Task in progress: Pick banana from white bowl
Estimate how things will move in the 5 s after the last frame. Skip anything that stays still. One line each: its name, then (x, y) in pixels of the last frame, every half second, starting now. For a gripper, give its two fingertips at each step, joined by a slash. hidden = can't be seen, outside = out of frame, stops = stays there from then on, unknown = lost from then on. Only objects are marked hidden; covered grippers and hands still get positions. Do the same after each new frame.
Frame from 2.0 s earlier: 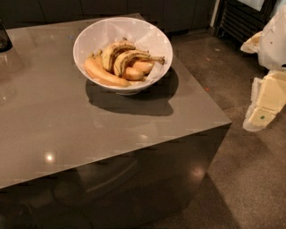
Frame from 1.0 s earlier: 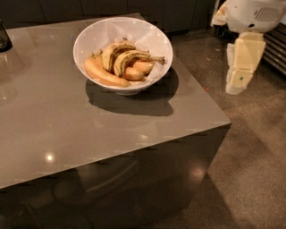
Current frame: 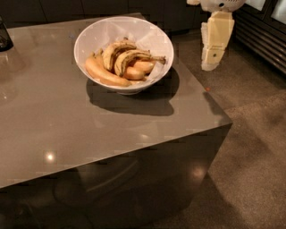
robot gripper: (207, 68)/(188, 2) (195, 59)/(178, 0) (186, 53)/(170, 0) (177, 52)/(161, 0) (166, 53)/(152, 7) (157, 54)/(146, 17) (152, 55)/(144, 25) (149, 56)/(143, 32) (148, 58)/(143, 36) (144, 58)/(140, 37) (141, 58)/(137, 38)

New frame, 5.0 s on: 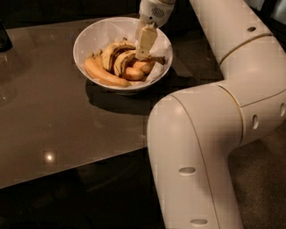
brown-spotted banana: (131, 57) (131, 57) (131, 57) (131, 57) (131, 57) (131, 57) (131, 57) (130, 58) (132, 56) (134, 52) (134, 49)
robot gripper: (141, 58)/(137, 38) (139, 58)/(136, 39) (139, 59)/(136, 40) (139, 60)/(137, 42) (139, 62)/(137, 44) (139, 63)/(137, 46) (139, 64)/(137, 47) (139, 63)/(138, 51) (140, 59)/(139, 49) (142, 54)/(140, 44) (143, 52)/(141, 41)

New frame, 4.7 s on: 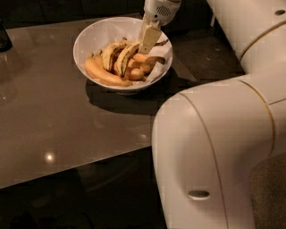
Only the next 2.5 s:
brown-spotted banana: (135, 50) (134, 48) (134, 46) (133, 49) (132, 59) (133, 64)
robot gripper: (143, 53)/(140, 42) (144, 51)/(141, 40) (144, 50)/(141, 38) (145, 53)/(142, 40) (144, 63)/(141, 47) (148, 68)/(144, 51)

